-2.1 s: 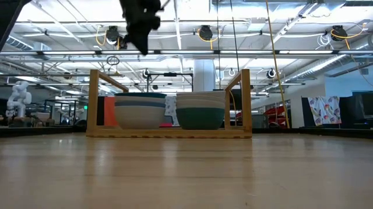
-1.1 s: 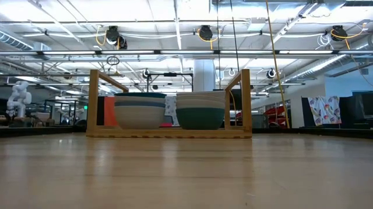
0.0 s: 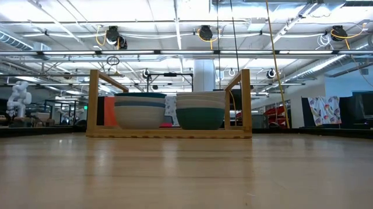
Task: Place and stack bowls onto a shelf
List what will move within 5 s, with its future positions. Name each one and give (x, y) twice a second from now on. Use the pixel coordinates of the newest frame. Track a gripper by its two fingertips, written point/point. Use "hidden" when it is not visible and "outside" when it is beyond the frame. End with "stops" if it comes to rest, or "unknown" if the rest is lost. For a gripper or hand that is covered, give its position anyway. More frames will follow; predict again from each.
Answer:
robot's left gripper: outside outside outside outside outside outside outside outside outside (76, 8)/(71, 2) (77, 21)/(71, 15)
robot's right gripper: outside outside outside outside outside outside outside outside/(295, 5) (287, 16)/(285, 22) (281, 36)/(279, 41) (280, 47)/(278, 51)

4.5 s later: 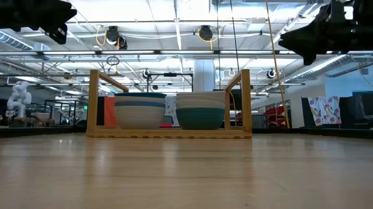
robot's left gripper: (76, 8)/(71, 2) (77, 21)/(71, 15) (79, 39)/(73, 34) (82, 48)/(76, 44) (88, 47)/(82, 44) (98, 58)/(96, 55) (101, 71)/(101, 68) (102, 80)/(101, 77) stops
robot's right gripper: (281, 36)/(279, 41) (280, 47)/(278, 51) (279, 58)/(278, 62) (280, 62)/(278, 66) (280, 63)/(278, 67) (280, 64)/(278, 67) (280, 68)/(278, 71) stops

